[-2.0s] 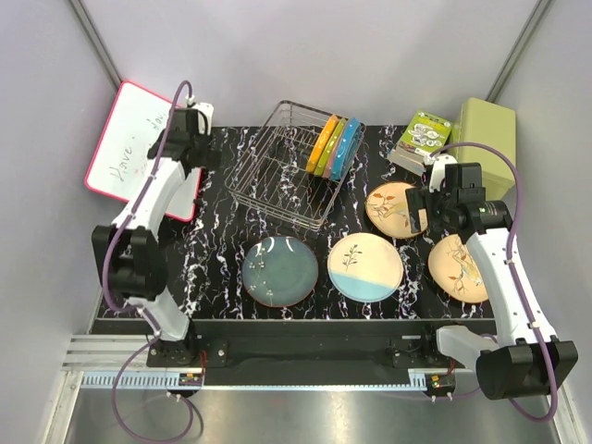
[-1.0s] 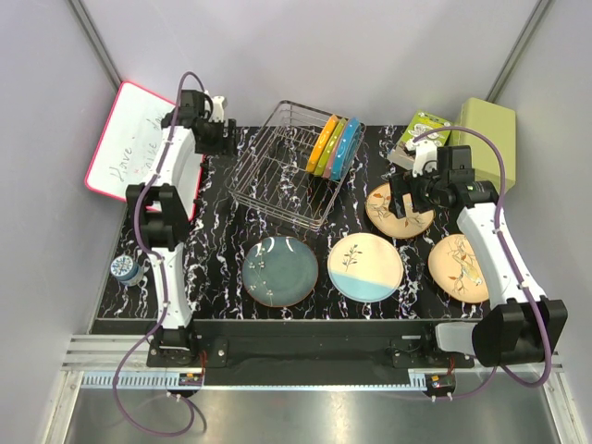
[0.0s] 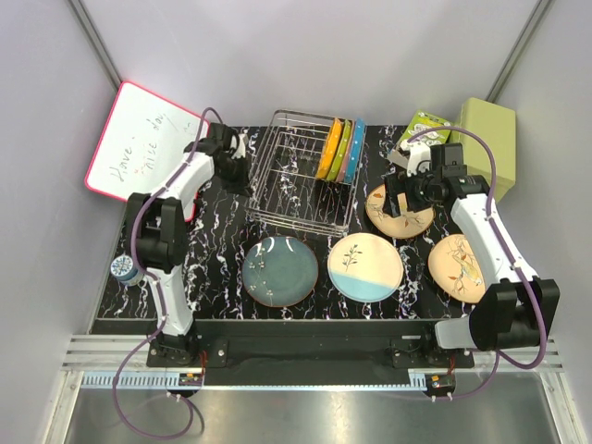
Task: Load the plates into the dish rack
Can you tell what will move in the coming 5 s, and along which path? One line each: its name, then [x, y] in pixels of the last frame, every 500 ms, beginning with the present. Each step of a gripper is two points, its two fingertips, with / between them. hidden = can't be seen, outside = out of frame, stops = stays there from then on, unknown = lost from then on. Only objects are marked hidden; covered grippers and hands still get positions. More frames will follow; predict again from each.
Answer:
wire dish rack with coloured plates: [306, 170] [331, 160] [335, 159] [340, 157] stops
peach bird-pattern plate: [400, 210] [407, 211] [412, 213] [418, 216] stops
robot's left gripper: [253, 194]/[253, 194] [281, 182]/[282, 182] [287, 182]/[287, 182] [289, 186]/[303, 176] [237, 212]/[253, 202] [235, 272]/[248, 262] [252, 266]/[252, 266] [249, 267]/[249, 267] [247, 267]/[247, 267] [246, 270]/[246, 270] [243, 265]/[243, 265]
robot's right gripper: [384, 209]/[411, 201] [383, 208]/[410, 200] [383, 210]/[410, 201] [382, 210]/[410, 201] [358, 221]/[378, 220] [320, 239]/[337, 242] [308, 246]/[325, 248] [301, 254]/[318, 254] [306, 254]/[324, 250] [299, 252]/[315, 249] [294, 271]/[310, 266]

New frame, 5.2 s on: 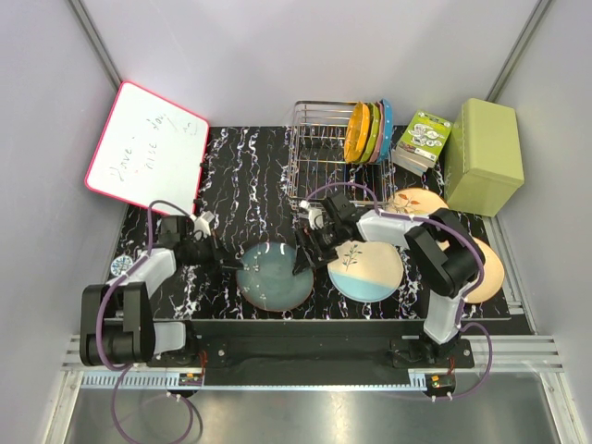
dark teal plate: [275, 277] [276, 279] [278, 274] [284, 270] [293, 226] [316, 131] [340, 125] [342, 126] [345, 129] stops
robot's left gripper: [242, 266]/[242, 266] [242, 273]/[242, 273] [248, 255]/[248, 255] [249, 258]/[249, 258] [229, 229]/[243, 223] [184, 202]/[212, 193] [178, 206]/[208, 195] [182, 209]/[211, 198] [184, 214]/[213, 203] [224, 227]/[248, 219] [294, 256]/[314, 250]
robot's right gripper: [295, 274]/[311, 270] [291, 270]/[311, 272] [288, 268]/[305, 272] [294, 268]/[298, 269] [301, 241]/[302, 241] [331, 122]/[334, 122] [345, 120]/[348, 120] [350, 114]/[352, 114] [349, 127]/[352, 127] [349, 126]/[375, 122] [375, 176]/[411, 168]

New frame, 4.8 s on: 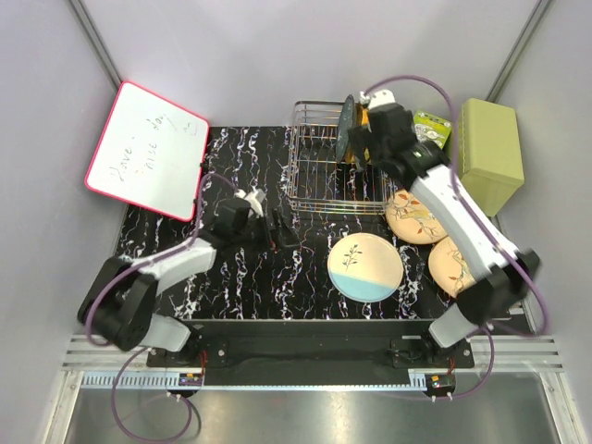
cream and light blue plate: [365, 267] [366, 268] [367, 269] [328, 264] [318, 268] [322, 268] [325, 232] [327, 177] [320, 86] [331, 110] [332, 115]
robot's left gripper: [278, 247]/[299, 242] [319, 260]/[335, 256] [336, 262]/[337, 262] [286, 260]/[286, 260] [283, 269]/[283, 269] [288, 269]/[288, 269] [259, 256]/[273, 254] [227, 224]/[243, 221] [211, 218]/[236, 212] [211, 221]/[239, 215] [211, 222]/[238, 217]
robot's right gripper: [365, 156]/[400, 147] [382, 219]/[415, 214] [384, 236]/[409, 238] [363, 250]/[384, 258] [347, 264]/[360, 278] [340, 264]/[347, 269] [357, 245]/[359, 245] [348, 171]/[351, 171] [332, 84]/[336, 84] [338, 98]/[341, 97] [339, 107]/[342, 107]

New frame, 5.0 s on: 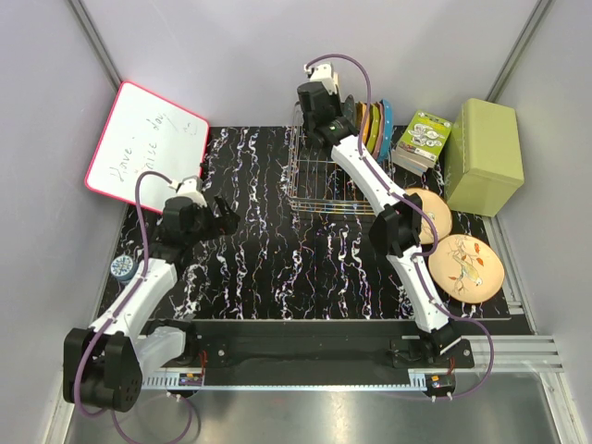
cream and light blue plate: [332, 115] [334, 125] [337, 129] stops
robot's left gripper: [211, 222]/[238, 217] [211, 224]/[238, 219] [211, 224]/[238, 219] [259, 228]/[283, 240] [258, 221]/[282, 234] stops
robot's right gripper: [339, 107]/[342, 107] [335, 116]/[338, 116] [327, 123]/[343, 121] [353, 131]/[387, 119] [414, 246]/[432, 221] [418, 279]/[429, 259] [419, 282]/[430, 265] [426, 284]/[437, 268] [437, 279]/[437, 279] [438, 282]/[438, 282] [425, 285]/[425, 285]

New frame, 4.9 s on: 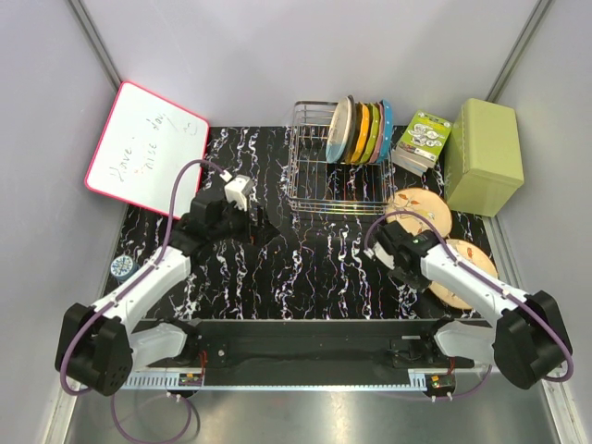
peach bird-pattern plate: [461, 274] [460, 276] [460, 276] [460, 276] [460, 276] [460, 276] [460, 275] [447, 276] [398, 274] [362, 276] [359, 277]
robot's left gripper: [256, 223]/[279, 231] [249, 224]/[274, 233] [297, 249]/[318, 267] [377, 248]/[399, 256] [410, 281]/[424, 280] [428, 283]/[436, 281] [427, 273]/[433, 270] [424, 272]/[424, 272] [357, 269]/[357, 269] [325, 271]/[325, 271] [329, 269]/[329, 269]
robot's right gripper: [427, 283]/[427, 283] [411, 273]/[422, 262] [441, 257]/[467, 251] [454, 245]/[480, 244] [455, 240]/[481, 241] [455, 243]/[482, 244] [455, 243]/[481, 244] [454, 244]/[480, 245] [445, 243]/[469, 243] [401, 229]/[417, 239] [385, 244]/[406, 254]

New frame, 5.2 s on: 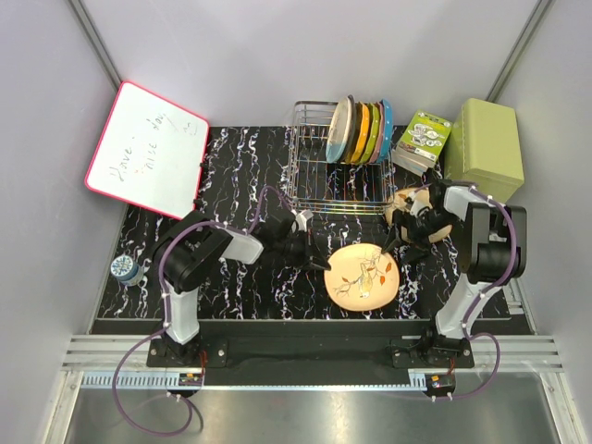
peach bird-pattern plate: [362, 277] [366, 273] [367, 266] [371, 234] [346, 151] [322, 116] [326, 107] [322, 114] [321, 116] [320, 122] [320, 124]
robot's left gripper: [330, 269]/[330, 269] [334, 264]/[334, 264] [335, 262]/[335, 262] [273, 213]/[292, 212] [227, 210]/[253, 210] [219, 222]/[245, 221] [217, 220]/[243, 219] [215, 226]/[241, 225] stops
robot's right gripper: [382, 252]/[401, 262] [379, 261]/[390, 266] [388, 263]/[388, 263] [399, 226]/[399, 226] [374, 137]/[374, 137] [337, 111]/[337, 111] [340, 92]/[341, 92] [332, 113]/[332, 113] [332, 113]/[332, 113] [330, 119]/[330, 119] [323, 125]/[332, 123]

